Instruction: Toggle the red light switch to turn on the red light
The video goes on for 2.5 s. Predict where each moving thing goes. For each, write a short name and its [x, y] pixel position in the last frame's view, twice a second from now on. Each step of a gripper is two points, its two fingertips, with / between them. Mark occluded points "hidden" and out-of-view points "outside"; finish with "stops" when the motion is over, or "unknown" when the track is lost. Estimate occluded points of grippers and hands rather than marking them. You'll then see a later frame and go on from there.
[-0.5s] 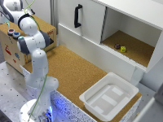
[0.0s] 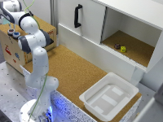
gripper: [15, 24]/[11, 25] [12, 25]/[12, 25] [12, 25]/[12, 25] [18, 19]/[16, 20] [34, 19]/[25, 19] [50, 22]/[42, 20]

